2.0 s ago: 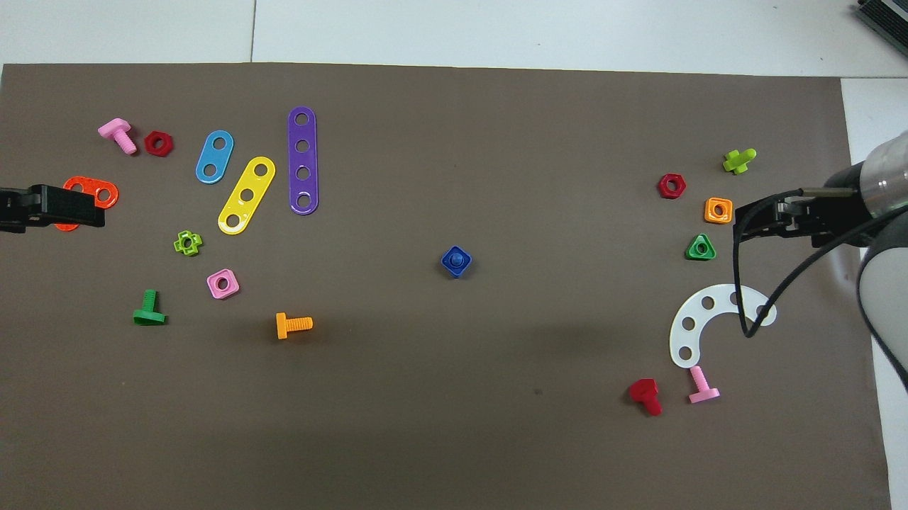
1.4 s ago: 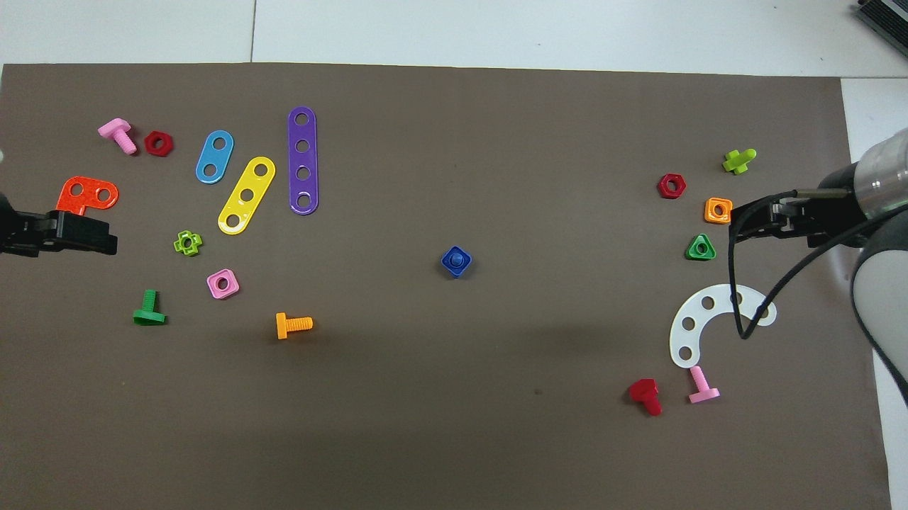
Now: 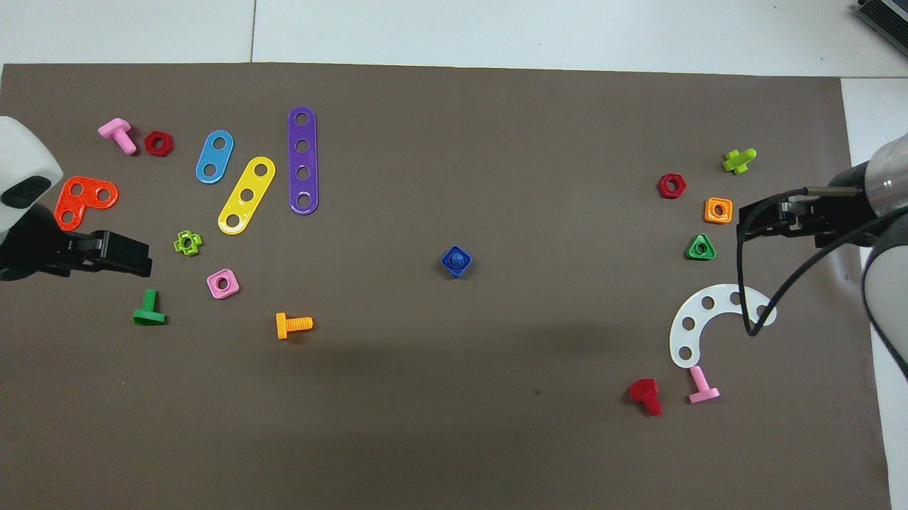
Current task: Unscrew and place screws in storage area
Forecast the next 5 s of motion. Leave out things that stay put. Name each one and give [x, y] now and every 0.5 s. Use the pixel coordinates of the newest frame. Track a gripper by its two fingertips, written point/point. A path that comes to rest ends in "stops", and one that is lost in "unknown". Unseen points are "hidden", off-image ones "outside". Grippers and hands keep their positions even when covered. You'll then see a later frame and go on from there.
robot's left gripper: [143, 266]/[66, 267] [158, 265]/[82, 265] [175, 269]/[99, 267] [188, 270]/[114, 267] [248, 257]/[177, 257] [358, 233]/[296, 240] [434, 231]/[377, 240] [480, 239]/[431, 247] [476, 241]/[432, 248] [476, 245]/[433, 251] [477, 253]/[437, 259]

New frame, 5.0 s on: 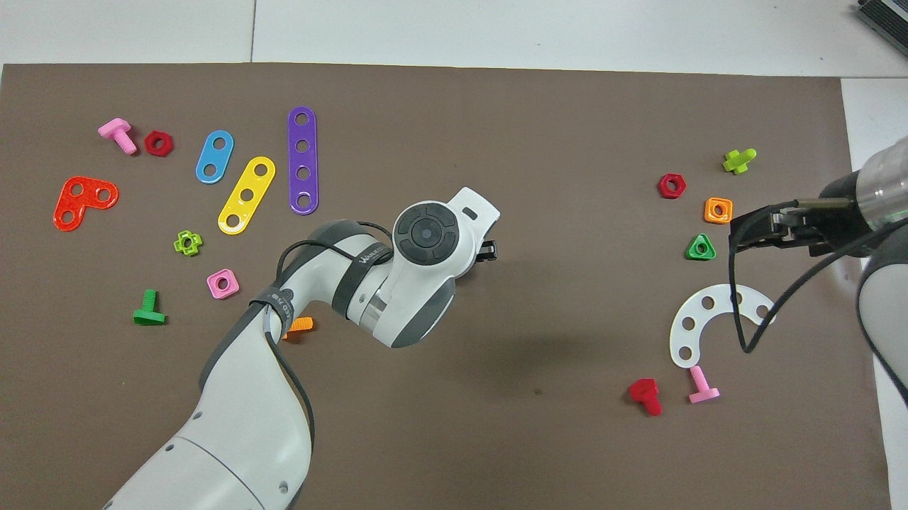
blue square nut: hidden hidden hidden hidden hidden [344, 199] [296, 224] [293, 241] stops
robot's left gripper: [477, 253]/[437, 258] [478, 258]/[442, 262] [471, 254]/[441, 257] [468, 253]/[438, 256] [451, 222]/[419, 229] [359, 189]/[327, 193] [308, 224]/[278, 221] [311, 242]/[265, 234] [242, 232]/[188, 229] [148, 226]/[80, 229] [113, 225]/[33, 226]
robot's right gripper: [813, 246]/[737, 243] [813, 246]/[737, 243] [813, 246]/[737, 243] [816, 247]/[739, 243] [810, 242]/[734, 239] [751, 232]/[679, 234] [587, 252]/[525, 250] [531, 249]/[475, 246] [513, 241]/[464, 240] [486, 246]/[444, 247] [469, 247]/[455, 248]

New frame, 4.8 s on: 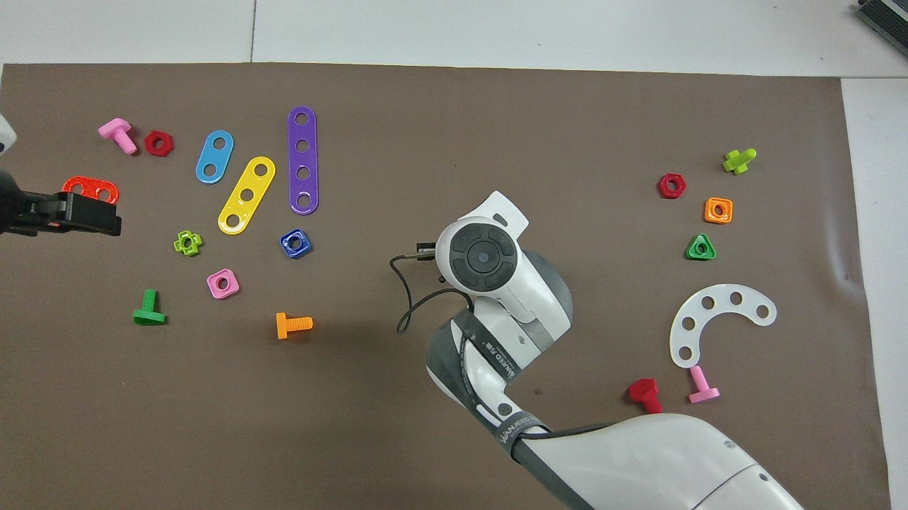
blue triangular-head screw: hidden hidden [592, 227] [620, 231] [644, 240] stops
robot's right gripper: [476, 246]/[451, 247] [469, 245]/[459, 245] [554, 206]/[543, 205] [641, 218]/[631, 217] [664, 225]/[654, 223] [669, 231]/[655, 229] [708, 222]/[654, 211] [768, 216]/[705, 203] [860, 214]/[782, 209] [849, 211]/[771, 208] [841, 216]/[762, 214]

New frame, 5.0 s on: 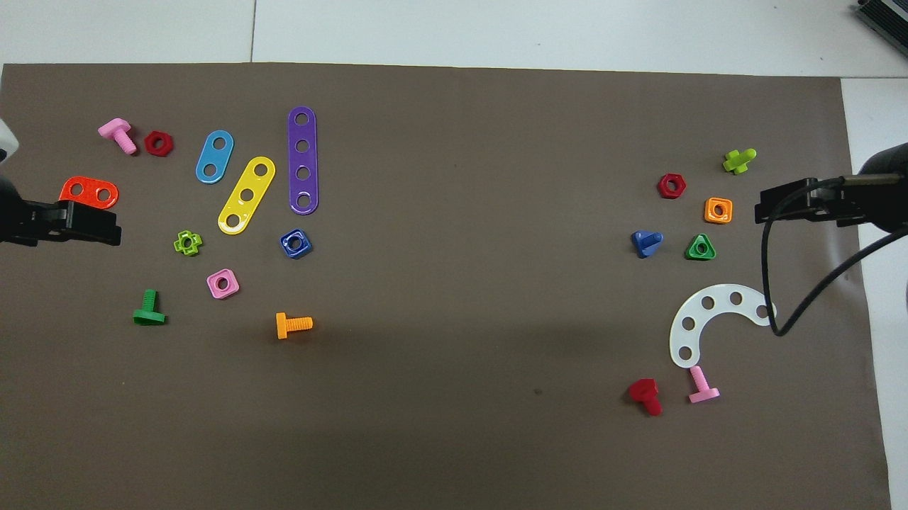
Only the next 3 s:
robot's right gripper: [842, 216]/[763, 214] [806, 220]/[726, 217] [833, 233]/[750, 226] [834, 235]/[751, 228] [827, 241]/[746, 235] stops

